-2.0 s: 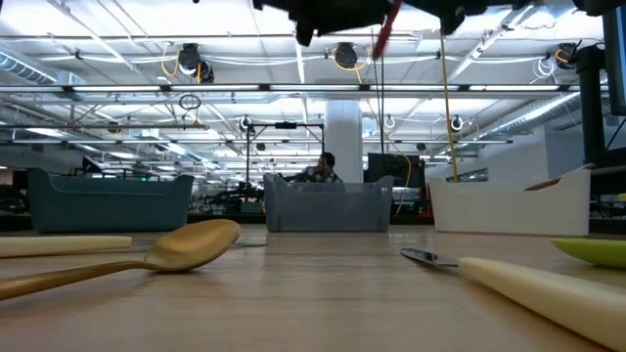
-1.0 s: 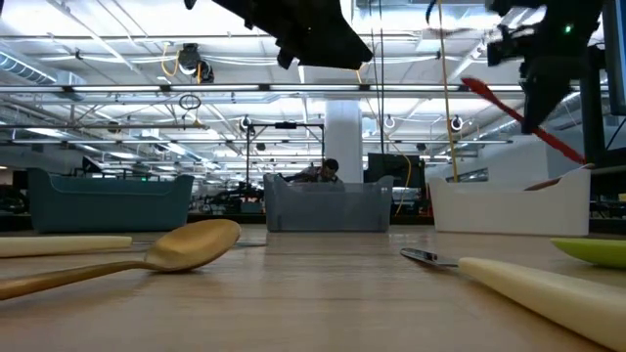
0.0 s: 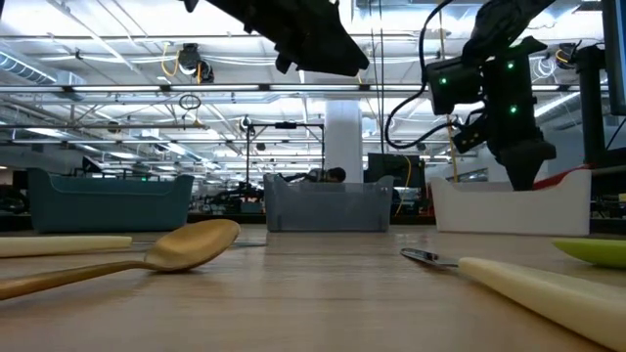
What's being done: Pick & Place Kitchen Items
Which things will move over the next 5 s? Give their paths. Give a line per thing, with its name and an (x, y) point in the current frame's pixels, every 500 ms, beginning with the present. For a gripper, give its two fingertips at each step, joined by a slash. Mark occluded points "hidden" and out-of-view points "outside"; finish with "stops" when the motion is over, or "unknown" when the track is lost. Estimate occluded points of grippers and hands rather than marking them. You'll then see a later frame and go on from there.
gold spoon: (121, 264) (121, 264) (121, 264) (121, 264) (121, 264) (134, 252) (200, 189) (266, 127) (326, 71) (363, 41) (383, 29)
robot's left gripper: (358, 71)/(367, 64) (346, 92)/(355, 85) (282, 142)/(292, 131) (224, 118)/(239, 90) (159, 221)/(175, 202) (112, 282)/(110, 279) (117, 284)/(117, 284) (249, 157)/(249, 157) (360, 46)/(360, 45) outside outside
robot's right gripper: (523, 188)/(519, 183) (518, 176)/(513, 167) (461, 141)/(459, 142) (424, 112)/(421, 115) (422, 111)/(419, 113) (418, 107)/(415, 110) (412, 102)/(409, 105) (402, 111)/(399, 115) (400, 73)/(394, 84) (399, 39)/(395, 56) (364, 31)/(364, 46)

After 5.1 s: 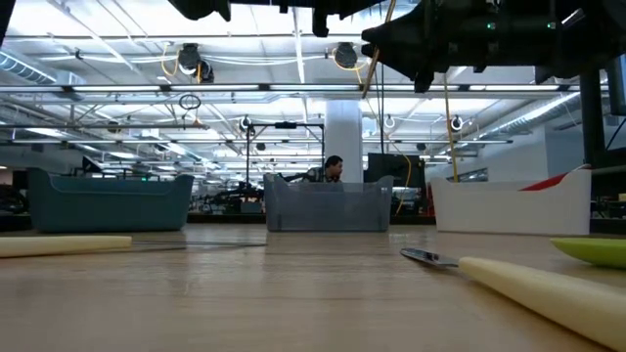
gold spoon: (382, 32) (400, 49) (426, 47) (463, 93) (537, 140) (541, 166) (540, 173) (549, 182) stops
robot's left gripper: outside (392, 4)/(392, 4) (385, 30)/(387, 29) (380, 56)/(383, 54) (380, 57)/(382, 56) (379, 59)/(381, 58) (377, 64)/(380, 63) stops
robot's right gripper: (363, 37)/(363, 48) (384, 50)/(384, 51) (408, 49)/(408, 50) (461, 99)/(461, 100) (540, 142)/(540, 143) (542, 170)/(543, 170) (540, 179)/(540, 179) (520, 176)/(522, 176) (516, 174)/(518, 175) (499, 160)/(502, 162) (463, 118)/(463, 125)

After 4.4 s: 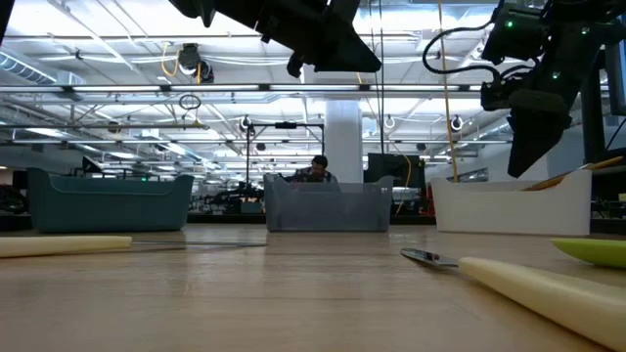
robot's right gripper: (507, 166)/(510, 168) (467, 124)/(468, 131) (443, 93)/(439, 104) (457, 142)/(449, 152) (478, 148)/(465, 162) (589, 196)/(569, 211) outside outside outside outside outside

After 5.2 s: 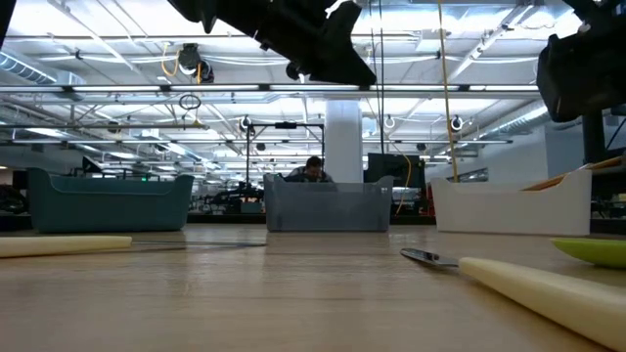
green plastic spoon: (597, 252) (592, 251) (590, 212) (598, 150) (598, 137) (591, 139) (581, 144) (559, 160) (543, 174) stops
robot's left gripper: (369, 81)/(374, 80) (367, 82)/(376, 79) (368, 82)/(376, 79) (365, 90)/(373, 87) (364, 90)/(373, 87) (364, 90)/(373, 87) (364, 90)/(373, 87) (363, 92)/(372, 90) (363, 93)/(371, 90) (361, 98)/(369, 94) (336, 136)/(341, 131)
robot's right gripper: outside outside outside outside (622, 132)/(621, 131) (592, 137)/(592, 136) (584, 139)/(583, 138) (527, 158)/(526, 157) (518, 180)/(517, 178) (502, 180)/(499, 173) (496, 155)/(496, 150)

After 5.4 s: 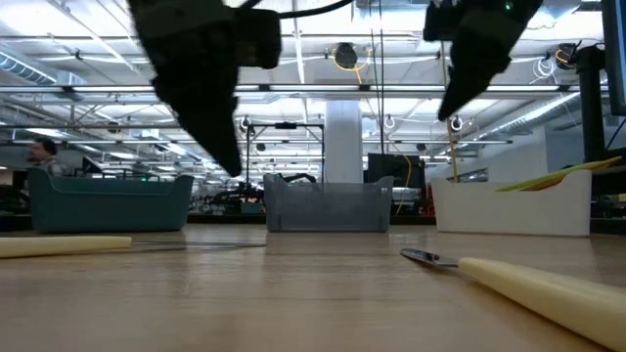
cream-handled knife: (119, 245) (119, 245) (119, 245) (119, 245) (128, 245) (194, 216) (272, 166) (317, 141) (317, 171) (308, 182) (296, 189)
robot's left gripper: (244, 173)/(244, 169) (146, 187)/(137, 187) (83, 233)/(67, 237) (88, 265)/(79, 268) (93, 265)/(91, 266) (183, 219)/(183, 220) (262, 170)/(262, 170) (310, 137)/(310, 137) (309, 164)/(309, 165) (284, 175)/(284, 177) (287, 183)/(286, 185)
robot's right gripper: (440, 114)/(440, 117) (406, 106)/(405, 111) (407, 123)/(406, 126) (406, 121)/(404, 124) (407, 131)/(405, 133) (445, 178)/(440, 179) (485, 205)/(475, 205) (473, 207)/(464, 208) (460, 200)/(451, 203) stops

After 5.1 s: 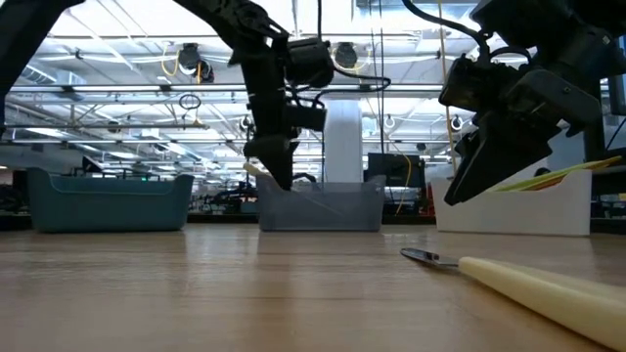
robot's left gripper: (288, 188)/(287, 189) (293, 187)/(290, 191) (300, 167)/(298, 174) (310, 115)/(313, 117) (314, 94)/(318, 91) (311, 77)/(317, 67) (308, 61)/(319, 44) (301, 54)/(312, 34) (306, 68)/(317, 52) (316, 83)/(326, 75) (316, 93)/(326, 88)
robot's right gripper: (456, 197)/(448, 200) (456, 197)/(448, 201) (456, 197)/(448, 200) (453, 195)/(445, 199) (450, 194)/(443, 197) (440, 193)/(435, 194) (440, 192)/(435, 194) (460, 187)/(444, 193) outside outside outside

